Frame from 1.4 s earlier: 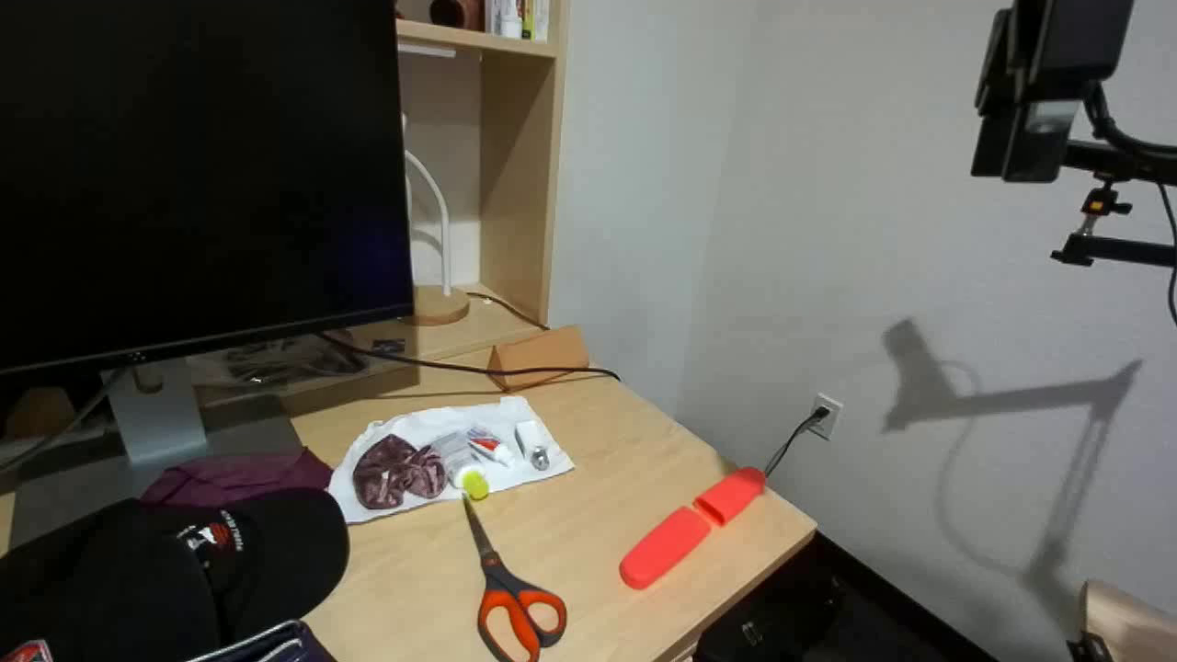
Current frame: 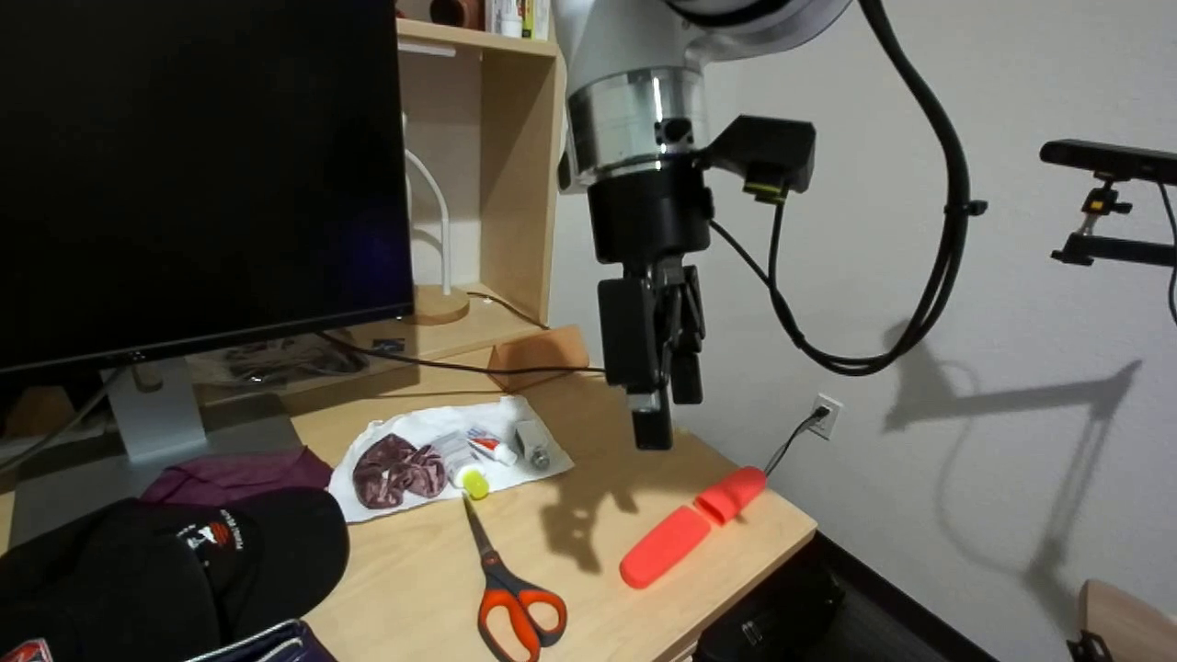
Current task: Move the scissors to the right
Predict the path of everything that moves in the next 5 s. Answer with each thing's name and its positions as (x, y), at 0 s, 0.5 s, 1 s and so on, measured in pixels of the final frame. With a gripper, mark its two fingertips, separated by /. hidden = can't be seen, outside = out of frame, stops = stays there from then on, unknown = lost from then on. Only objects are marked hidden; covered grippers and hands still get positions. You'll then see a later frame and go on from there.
gripper: (690, 404)/(659, 447) (687, 424)/(626, 471) (633, 502)/(539, 556) (597, 552)/(505, 619) (576, 583)/(483, 641) (569, 609)/(495, 650) (555, 613)/(519, 633) (542, 612)/(517, 626) (553, 596)/(494, 631) (527, 609)/(511, 618) (542, 612)/(507, 634)

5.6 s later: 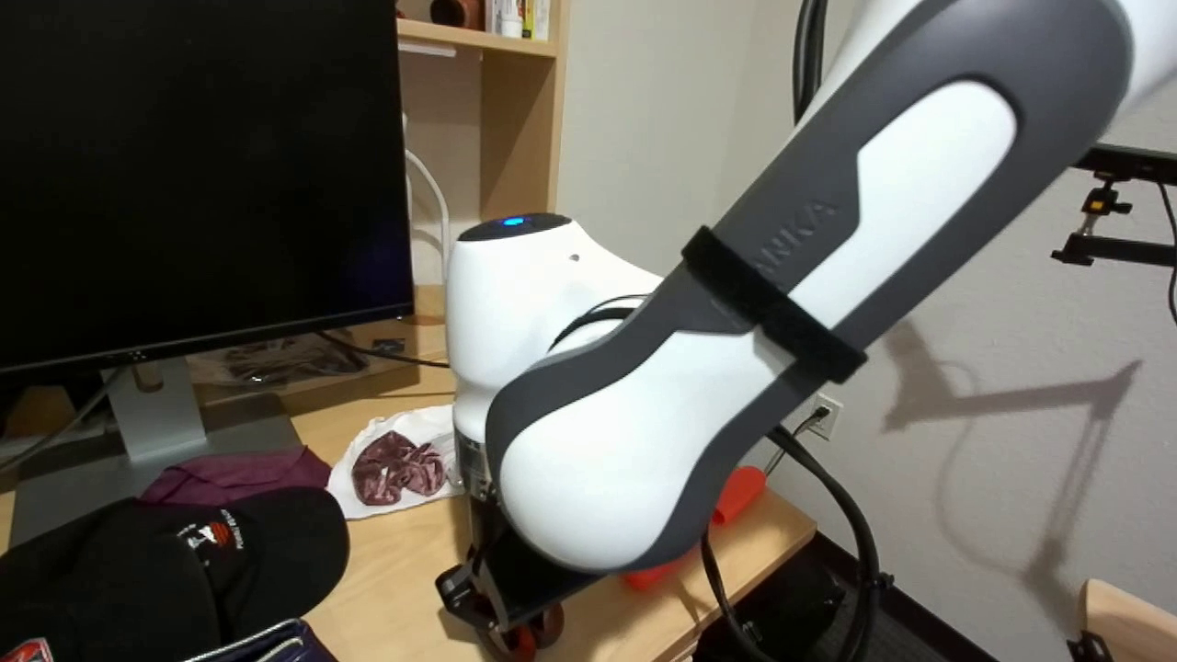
scissors with orange and grey handles: (509, 592) (536, 589) (563, 586) (586, 577) (590, 547) (599, 519) (622, 503) (645, 486) (652, 472) (636, 472) (624, 480)
gripper: (532, 626)/(514, 637) (567, 635)/(548, 648) (611, 615)/(591, 628) (621, 603)/(600, 613) (604, 553)/(583, 554) (608, 555)/(587, 554) (630, 534)/(612, 527) (637, 513)/(624, 503) (628, 491)/(618, 481) (607, 492)/(598, 482) (596, 500)/(588, 490)

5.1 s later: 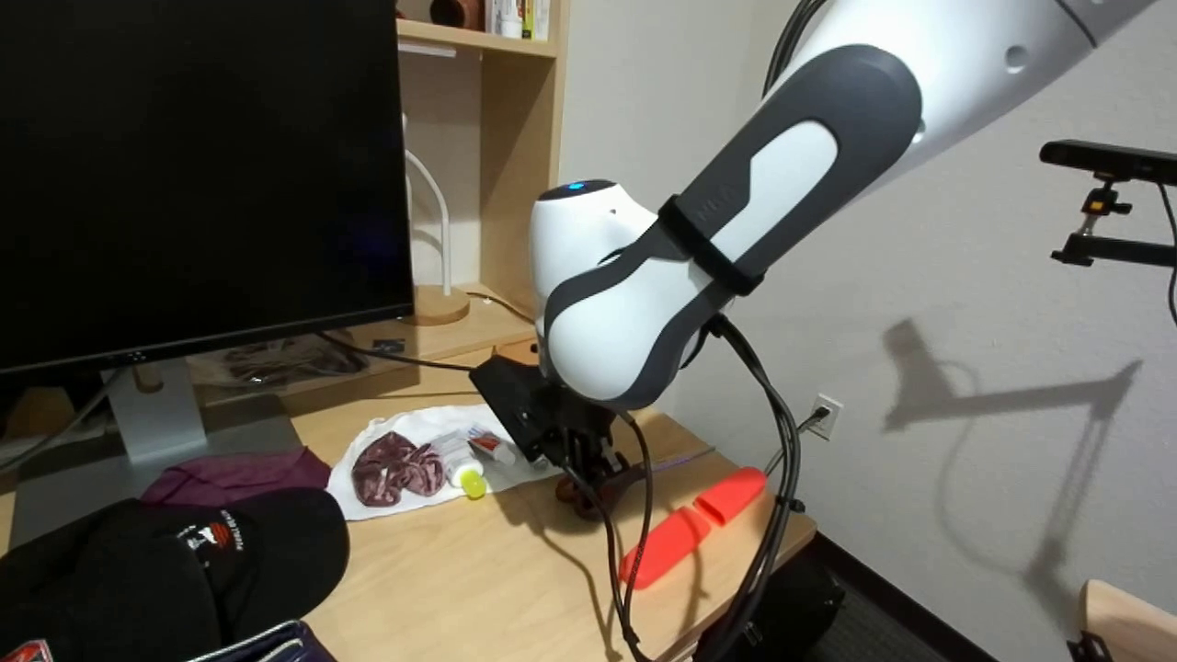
gripper: (593, 501)/(585, 491) (584, 503)/(577, 493) (593, 513)/(569, 481) (603, 519)/(564, 472) (595, 517)/(573, 490) (590, 511)/(576, 494) (598, 522)/(573, 492) (587, 511)/(579, 500) (589, 514)/(581, 503) (589, 506)/(583, 500) (597, 484)/(596, 483)

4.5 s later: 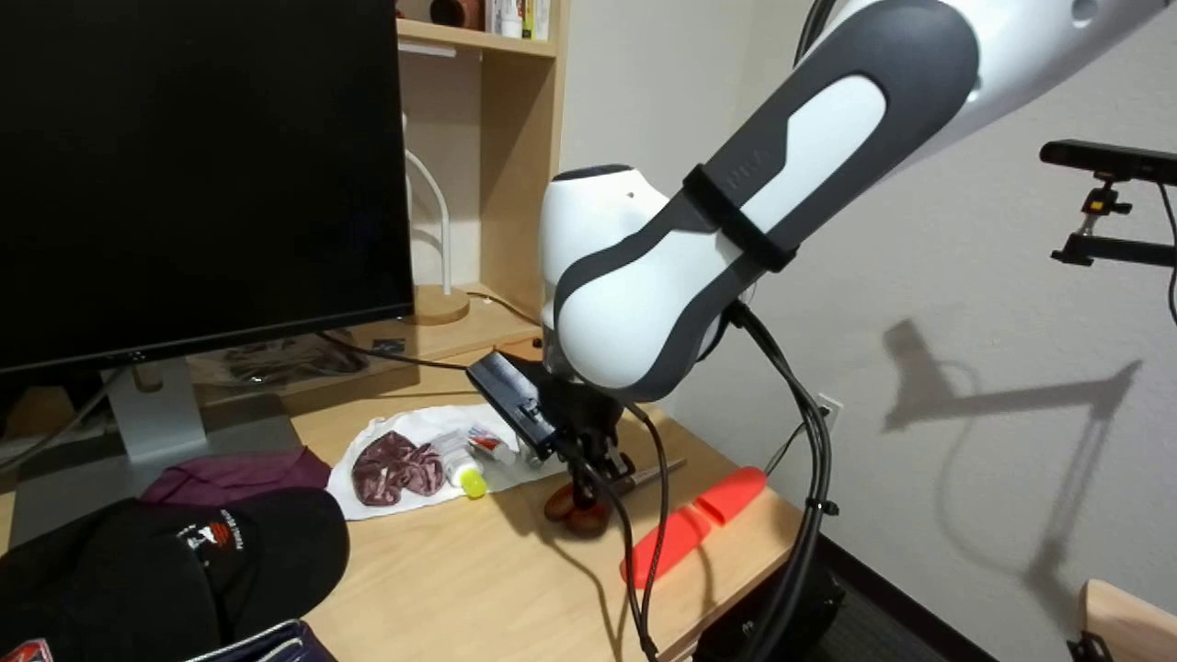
gripper: (588, 505)/(584, 500) (599, 481)/(599, 481) (672, 448)/(671, 448) (756, 430)/(745, 430) (768, 459)/(702, 461) (667, 438)/(615, 443) (640, 443)/(635, 445) (633, 454)/(622, 459) (684, 485)/(632, 513) (684, 507)/(606, 547) (683, 506)/(606, 547)

